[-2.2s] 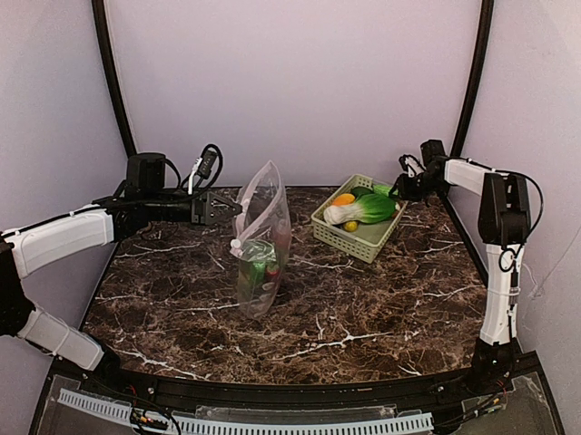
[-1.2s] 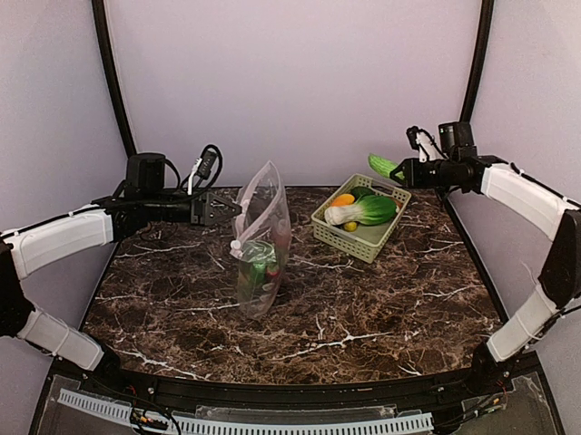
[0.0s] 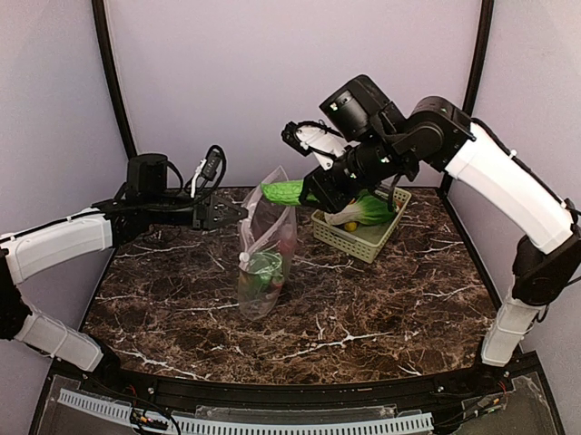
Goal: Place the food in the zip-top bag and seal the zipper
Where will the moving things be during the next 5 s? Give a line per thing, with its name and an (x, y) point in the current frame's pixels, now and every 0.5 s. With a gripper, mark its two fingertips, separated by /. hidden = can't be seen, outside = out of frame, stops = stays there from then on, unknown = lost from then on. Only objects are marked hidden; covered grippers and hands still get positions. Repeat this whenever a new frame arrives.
clear zip-top bag: (267, 245) (275, 250) (274, 258) (274, 265) (275, 263) (275, 262) (274, 258) (273, 252) (263, 245) (248, 239) (243, 237)
light green bitter gourd: (290, 192) (300, 216) (290, 223) (285, 248) (285, 252) (285, 252) (284, 251) (283, 249) (273, 244) (258, 237) (253, 235)
left gripper: (248, 211)/(248, 215) (257, 222)/(257, 226) (264, 231)/(264, 235) (265, 232)/(265, 236) (266, 234)/(266, 237) (266, 234)/(266, 237) (263, 226)/(263, 230) (259, 215)/(259, 218) (249, 206)/(249, 209) (235, 199)/(235, 202) (230, 196)/(230, 199)
right gripper: (300, 200)/(307, 189) (310, 224)/(315, 213) (291, 231)/(297, 221) (281, 238)/(297, 241) (292, 218)/(312, 227) (301, 212)/(318, 220) (304, 209)/(318, 218) (304, 208)/(315, 216) (316, 200)/(326, 207) (335, 189)/(345, 194) (343, 190)/(353, 193)

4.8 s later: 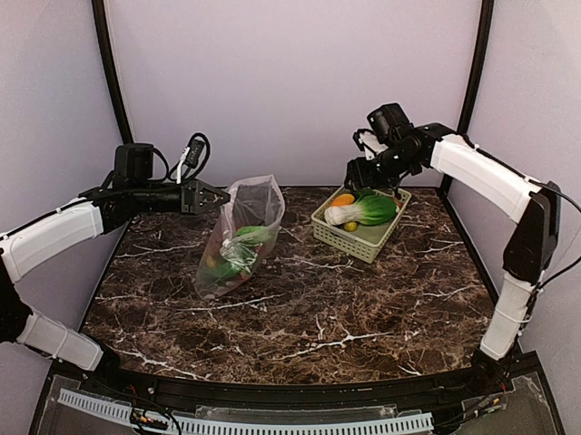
orange-yellow mango: (343, 202) (341, 204) (339, 205) (335, 211) (331, 216) (332, 216) (332, 217) (335, 235) (339, 250) (340, 252) (343, 252)
yellow corn cob: (350, 225) (350, 225) (350, 225) (350, 224) (350, 223) (351, 221) (351, 220) (345, 227) (342, 234) hidden hidden
pale green plastic basket: (360, 219) (360, 219) (360, 219) (359, 221) (359, 222) (359, 223) (360, 223) (360, 231) (361, 238) stops
green and white bok choy: (362, 210) (363, 211) (363, 212) (363, 214) (363, 217) (364, 217) (365, 217) (365, 227) (366, 236) stops
right gripper: (346, 186)/(355, 190) (340, 194)/(351, 197) (335, 202)/(348, 203) (337, 206)/(349, 207) (339, 209)/(350, 210) (335, 202)/(347, 204) (327, 208)/(340, 209) (328, 223)/(342, 223) (329, 238)/(344, 236) (330, 246)/(346, 243) (332, 249)/(349, 246)

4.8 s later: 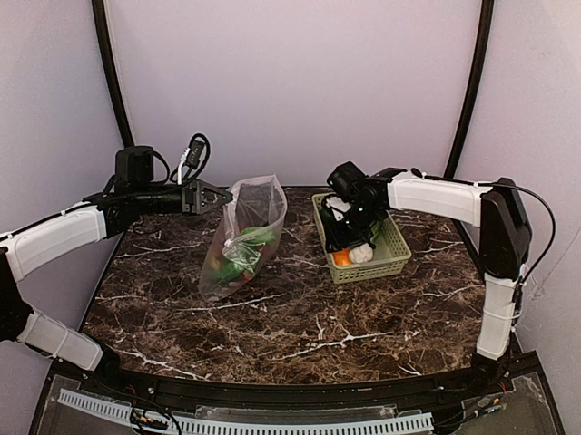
clear zip-top bag: (244, 237) (244, 237) (244, 237) (244, 237) (244, 237) (244, 237) (250, 244) (257, 252) stops
light green bitter gourd: (258, 237) (258, 237) (258, 237) (258, 237) (258, 237) (258, 237) (263, 242) (271, 248) (271, 250) hidden hidden
orange-yellow mango: (341, 253) (347, 252) (352, 250) (353, 251) (355, 252) (357, 242) (330, 211) (290, 190) (277, 214) (270, 237) (268, 262)
left gripper: (233, 196)/(233, 199) (233, 196)/(233, 199) (233, 196)/(233, 199) (233, 196)/(233, 199) (233, 196)/(233, 199) (233, 196)/(233, 199) (240, 202)/(240, 205) (249, 210)/(249, 213) (251, 212)/(251, 216) stops
right gripper: (330, 251)/(347, 248) (336, 245)/(353, 242) (342, 239)/(359, 236) (344, 248)/(364, 245) (345, 251)/(367, 248) (346, 236)/(366, 233) (322, 203)/(336, 200) (285, 184)/(294, 180) (272, 207)/(282, 203) (263, 230)/(273, 226) (258, 233)/(267, 227)

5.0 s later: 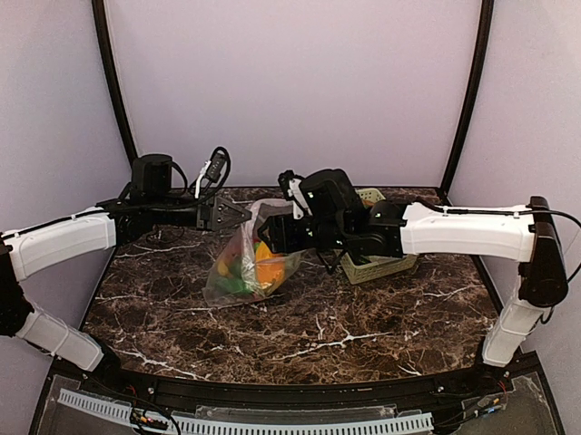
yellow corn cob: hidden (350, 237) (350, 237) (350, 237) (350, 237) (350, 237) (350, 237) (350, 232) (353, 211) (332, 206) (296, 211)
right gripper: (258, 234)/(267, 227) (260, 222)/(268, 218) (304, 191)/(313, 190) (353, 226)/(363, 228) (347, 224)/(358, 227) (343, 229)/(355, 229) (342, 238)/(355, 234) (343, 232)/(355, 228) (348, 210)/(359, 205) (329, 206)/(339, 201) (294, 212)/(304, 205)

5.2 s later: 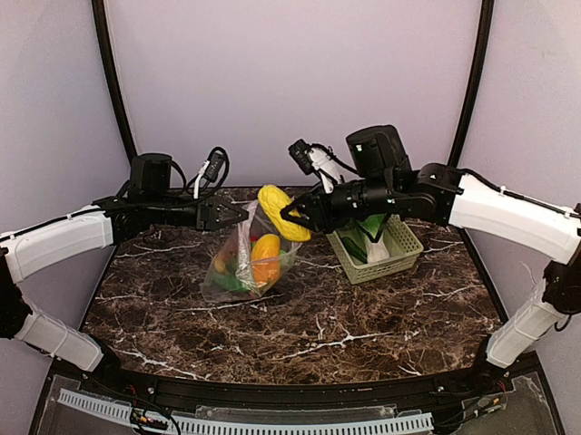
clear zip-top bag: (255, 251) (253, 252) (251, 253) (245, 255) (242, 260) (243, 263) (243, 263) (243, 263) (243, 263) (258, 246) (272, 231)
light green bitter gourd: (275, 256) (275, 256) hidden hidden hidden hidden hidden hidden hidden (276, 227) hidden
orange-yellow mango: (266, 258) (266, 259) (264, 262) (259, 263) (259, 265) (261, 266) (261, 266) (261, 266) (261, 266) (268, 257) (276, 247)
yellow corn cob: (283, 213) (276, 225) (275, 233) (270, 236) (270, 238) (273, 239) (273, 238) (273, 238) (273, 238) (281, 234) (289, 228)
left gripper: (249, 213)/(249, 217) (249, 213)/(249, 217) (248, 214)/(248, 217) (247, 214)/(247, 218) (247, 215)/(247, 218) (247, 215)/(247, 218) (247, 215)/(247, 218) (247, 215)/(247, 218) (247, 215)/(247, 218) (244, 203)/(244, 206) (238, 203)/(237, 207)
right gripper: (281, 214)/(291, 207) (273, 226)/(283, 218) (271, 235)/(281, 227) (264, 237)/(275, 229) (261, 236)/(273, 228) (274, 229)/(284, 222) (284, 228)/(292, 224) (287, 236)/(295, 233) (286, 236)/(291, 234) (290, 212)/(292, 209) (295, 187)/(296, 183)

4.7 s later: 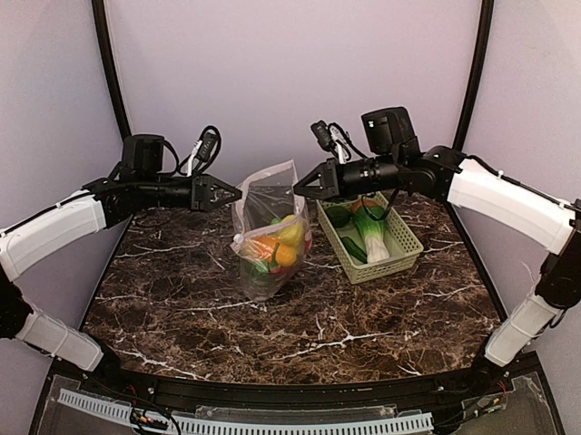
clear zip-top bag: (271, 231) (273, 230) (275, 228) (275, 228) (276, 228) (276, 228) (279, 233) (287, 246) (291, 254) (291, 258) (290, 260)
light green bitter gourd: (276, 227) hidden hidden hidden hidden hidden (295, 248) (302, 264) (306, 273) stops
orange-yellow mango: (275, 250) (276, 245) (279, 241) (279, 241) (279, 241) (277, 240) (274, 245) (279, 258) (282, 266) stops
yellow corn cob: (290, 230) (289, 226) (290, 223) (290, 223) (290, 223) (290, 222) (294, 230) (303, 245) (308, 255) stops
left gripper: (241, 192)/(241, 196) (234, 212)/(233, 217) (229, 236)/(230, 245) (235, 237)/(236, 242) (239, 236)/(239, 240) (240, 229)/(240, 233) (238, 221)/(238, 225) (239, 226)/(239, 230) (240, 231)/(240, 234) (240, 234)/(240, 238) (240, 236)/(240, 240)
right gripper: (294, 190)/(294, 187) (297, 183)/(297, 180) (297, 179)/(298, 175) (297, 179)/(298, 175) (297, 179)/(298, 175) (297, 179)/(298, 175) (302, 179)/(302, 174) (308, 179)/(309, 174) (296, 189)/(297, 183) (256, 215)/(258, 207) (230, 233)/(231, 223)

